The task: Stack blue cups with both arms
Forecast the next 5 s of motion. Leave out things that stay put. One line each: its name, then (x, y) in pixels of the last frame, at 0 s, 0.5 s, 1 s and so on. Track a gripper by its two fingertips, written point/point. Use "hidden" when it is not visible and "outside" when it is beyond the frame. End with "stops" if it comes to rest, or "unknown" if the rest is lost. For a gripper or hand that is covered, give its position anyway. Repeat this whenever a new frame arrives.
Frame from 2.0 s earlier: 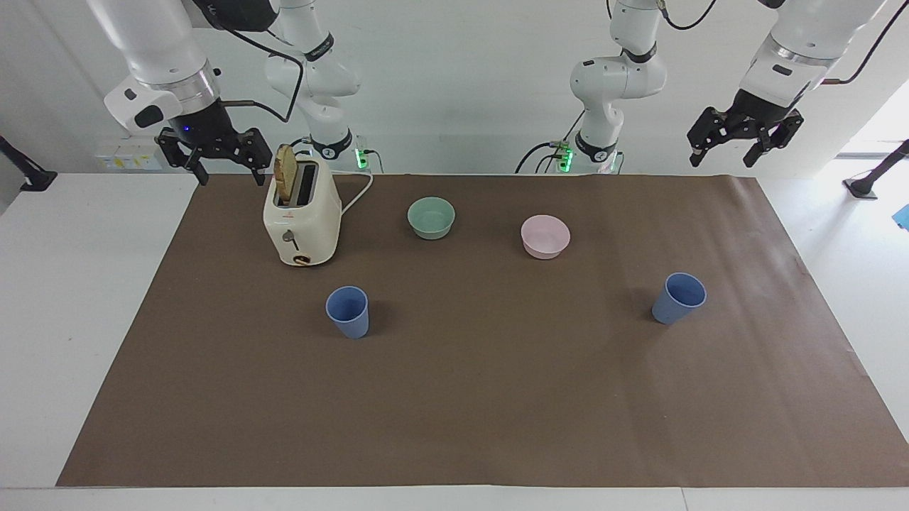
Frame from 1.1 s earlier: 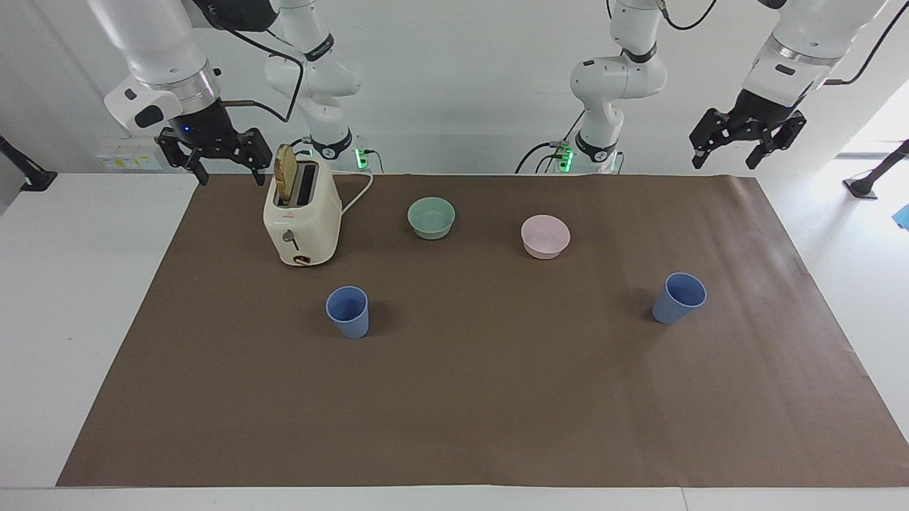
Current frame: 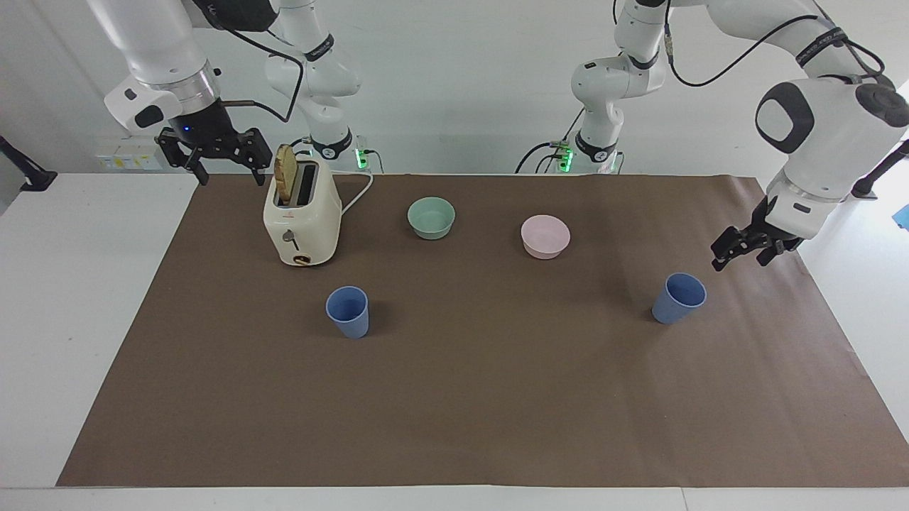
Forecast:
blue cup: (679, 298) (679, 298) (679, 298) (676, 298) (639, 286) (528, 278) (505, 298) (495, 303) stops
robot's left gripper: (719, 268)/(761, 263) (689, 286)/(726, 281) (686, 293)/(713, 290) (701, 298)/(702, 297) (657, 279)/(658, 279) (539, 271)/(541, 270) (518, 293)/(520, 293) (510, 298)/(512, 298) (509, 304)/(519, 302) (571, 272)/(615, 267) (638, 223)/(687, 223)

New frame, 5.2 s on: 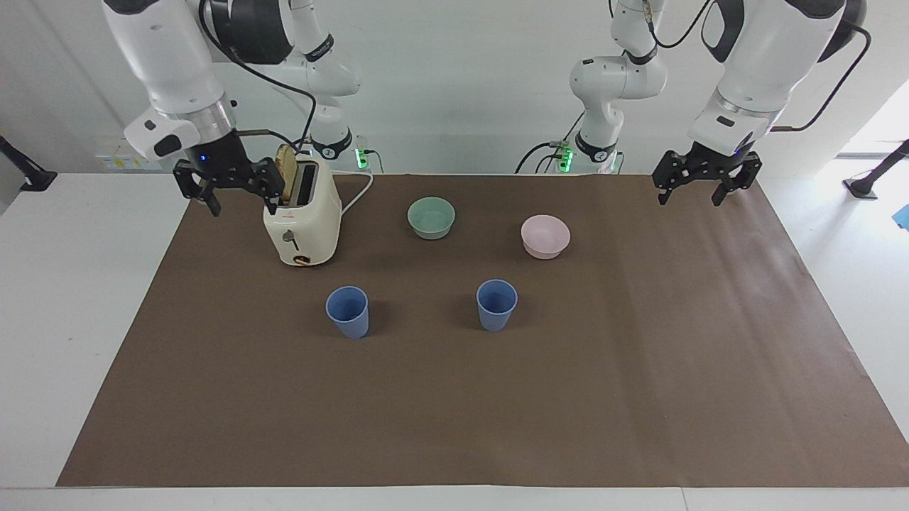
blue cup: (348, 311) (348, 311) (348, 311) (348, 311) (349, 312) (358, 309) (412, 290) (470, 270) (498, 264) (501, 273) (501, 283)
robot's left gripper: (663, 203)/(713, 203) (676, 186)/(727, 186) (677, 176)/(728, 176) (678, 161)/(729, 161) (688, 162)/(739, 161) stops
robot's right gripper: (218, 211)/(270, 210) (268, 292)/(314, 287) (304, 310)/(348, 306) (311, 310)/(353, 306) (325, 312)/(340, 311) (336, 312)/(338, 311) (379, 284)/(381, 284) (451, 268)/(453, 268) (478, 259)/(480, 258) (480, 273)/(482, 272) (480, 282)/(482, 282)

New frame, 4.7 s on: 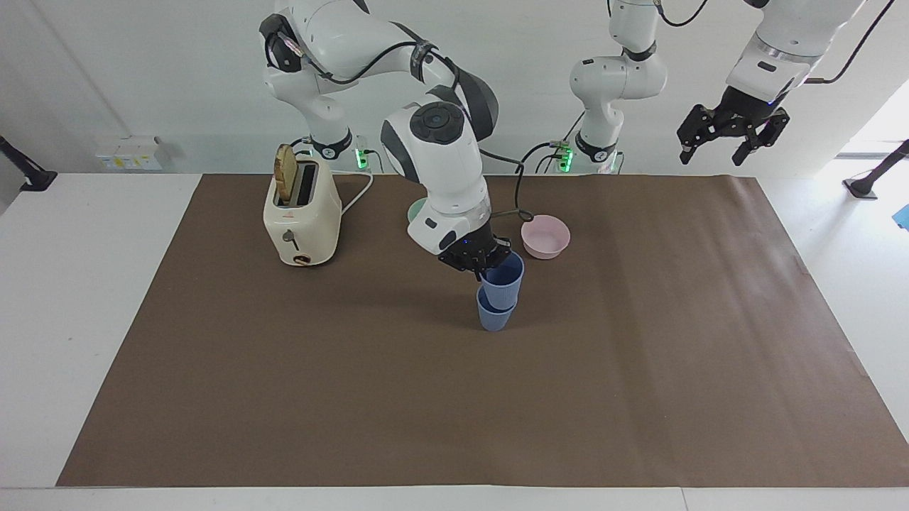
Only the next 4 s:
blue cup: (501, 280) (501, 287) (498, 289) (496, 292) (497, 297) stops
robot's right gripper: (480, 278)/(482, 278) (480, 286)/(482, 286) (479, 287)/(481, 286) (476, 289)/(478, 289) (465, 290)/(488, 288) (449, 290)/(492, 288) (375, 272)/(423, 272) (273, 217)/(326, 216) (225, 202)/(278, 204)

